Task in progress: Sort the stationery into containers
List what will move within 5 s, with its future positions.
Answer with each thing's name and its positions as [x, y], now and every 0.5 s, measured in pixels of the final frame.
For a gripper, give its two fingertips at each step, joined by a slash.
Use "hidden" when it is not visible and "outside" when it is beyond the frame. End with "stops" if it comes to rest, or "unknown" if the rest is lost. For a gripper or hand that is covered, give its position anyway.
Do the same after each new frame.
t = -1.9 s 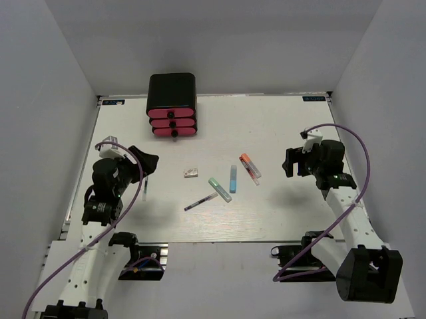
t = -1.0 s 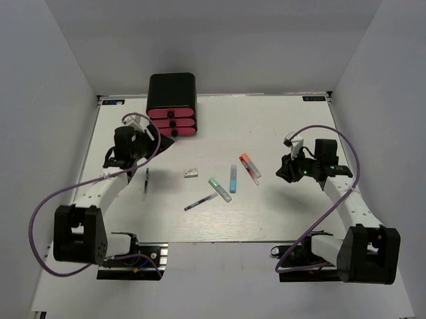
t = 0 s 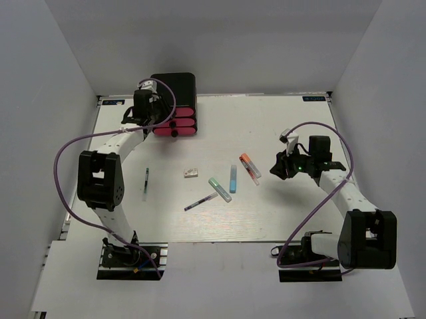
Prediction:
pink drawer with black knob: [170, 112] [171, 118] [171, 121] [171, 122] [170, 125] stops
orange highlighter: [251, 165] [251, 165] [251, 165] [251, 165] [252, 164] [248, 158] [206, 141] [164, 124] [166, 128] hidden hidden
robot's left gripper: [168, 115]/[174, 113] [168, 124]/[174, 122] [164, 136]/[176, 133] [160, 137]/[176, 132] [151, 143]/[169, 139] [143, 168]/[161, 161] [141, 185]/[158, 174] [143, 189]/[158, 178] [153, 183]/[165, 175] [165, 177]/[165, 177] [167, 181]/[179, 174]
robot's right gripper: [270, 170]/[276, 165] [267, 169]/[274, 162] [256, 166]/[269, 155] [251, 165]/[260, 157] [250, 166]/[258, 160] [250, 161]/[253, 158] [204, 126]/[206, 121] [162, 125]/[163, 120] [166, 131]/[169, 119] [187, 114]/[187, 114] [222, 185]/[225, 174]

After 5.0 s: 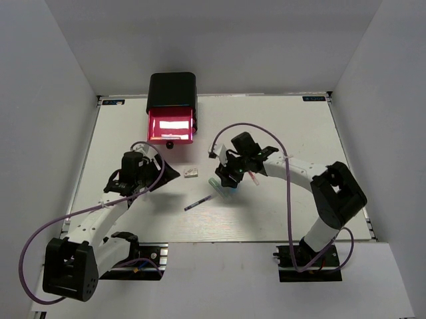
blue highlighter: [233, 179] [233, 179] [234, 178] [234, 175] [203, 133] [171, 122] [172, 133] [172, 134] [172, 134] hidden [172, 134]
green highlighter: [220, 190] [220, 190] [220, 190] [220, 190] [220, 190] [220, 190] [220, 190] [224, 189] [225, 188] [213, 154] [184, 125]
robot's left gripper: [167, 181]/[179, 174] [174, 180]/[186, 173] [189, 174]/[202, 167] [192, 182]/[206, 174] [186, 189]/[195, 184] [184, 190]/[194, 183] [201, 187]/[212, 181] [217, 186]/[227, 181] [223, 187]/[227, 185] [217, 165]/[222, 163] [179, 121]/[183, 117]
robot's right gripper: [222, 185]/[225, 174] [229, 181]/[235, 173] [230, 180]/[236, 174] [231, 180]/[234, 177] [201, 136]/[203, 131] [170, 125]/[171, 119] [184, 112]/[190, 100] [240, 136]/[248, 128] [253, 148]/[261, 141] [252, 163]/[261, 153] [253, 168]/[256, 164]

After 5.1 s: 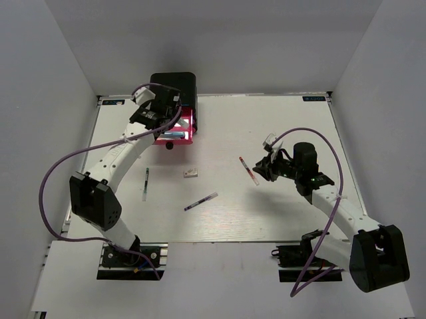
black drawer cabinet: [172, 104] [172, 104] [172, 104] [172, 104] [172, 103] [174, 100] [175, 97] stops
pink drawer with black knob: [170, 126] [170, 126] [170, 126] [171, 125] [172, 124] [174, 121] [175, 117] stops
orange highlighter: [168, 136] [168, 136] [168, 136] [169, 135] [170, 134] [173, 131] [173, 127] stops
blue highlighter: [172, 134] [172, 134] [172, 134] [172, 134] [173, 133] [175, 129] [176, 125] stops
green highlighter: [176, 120] [175, 125] [173, 129] [173, 129] [174, 127] [175, 124] [176, 119] stops
robot's left gripper: [172, 118]/[175, 114] [162, 122]/[171, 109] [164, 140]/[164, 140] [165, 159]/[169, 155] [163, 157]/[169, 151] [165, 145]/[170, 137] [164, 141]/[169, 132] [168, 142]/[168, 142] [175, 142]/[175, 142] [176, 158]/[177, 154] [178, 145]/[179, 137]

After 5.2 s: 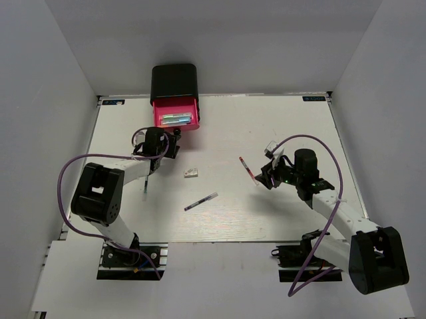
pink drawer with black knob: [176, 114] [176, 112] [176, 108] [174, 102] [174, 101] [174, 100] [174, 100] [174, 100] [174, 99] stops
robot's left gripper: [178, 146]/[179, 135] [177, 142]/[179, 130] [177, 129]/[178, 118] [178, 119]/[179, 107] [176, 115]/[176, 110] [174, 122]/[176, 113] [176, 123]/[178, 115] [175, 127]/[177, 120] [174, 120]/[178, 112] [173, 111]/[178, 106] [172, 114]/[178, 108]

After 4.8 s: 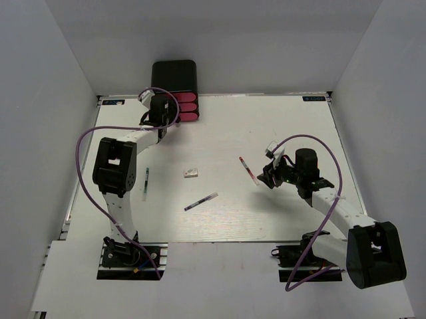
pink drawer with black knob: [174, 107] [174, 106] [174, 106] [174, 106] [174, 106] [174, 106] [174, 107] [174, 109] [174, 112] [172, 117] [171, 124]
robot's left gripper: [173, 112]/[178, 106] [171, 114]/[177, 108] [172, 111]/[175, 108] [174, 123]/[174, 123] [167, 129]/[175, 123] [169, 111]/[178, 105] [169, 115]/[179, 110] [171, 112]/[177, 109] [170, 119]/[176, 116] [168, 132]/[174, 129] [167, 141]/[173, 139]

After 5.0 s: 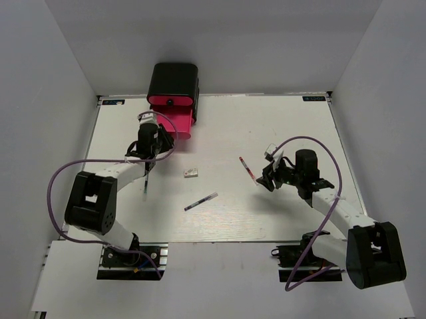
black drawer cabinet: [173, 96] [174, 104] [174, 108] stops
pink drawer with black knob: [170, 100] [171, 111] [172, 115] stops
pink drawer with black knob: [170, 123] [172, 133] [176, 139] stops
red pen: [249, 171] [249, 171] [249, 171] [249, 171] [249, 171] [245, 169] [238, 165] [184, 134] [171, 138] [176, 132] [176, 132]
robot's left gripper: [167, 140]/[173, 138] [168, 153]/[174, 152] [176, 156]/[177, 156] [160, 160]/[173, 156] [146, 184]/[160, 173] [143, 191]/[157, 178] [156, 199]/[169, 190] [142, 190]/[156, 180] [135, 188]/[150, 179] [141, 187]/[148, 184] [147, 186]/[148, 185]
robot's right gripper: [256, 179]/[263, 170] [256, 179]/[263, 170] [256, 179]/[263, 170] [251, 181]/[260, 165] [244, 165]/[253, 155] [245, 168]/[249, 165] [236, 167]/[236, 167] [181, 134]/[181, 134] [162, 135]/[163, 126] [182, 142]/[183, 131] [202, 157]/[206, 136]

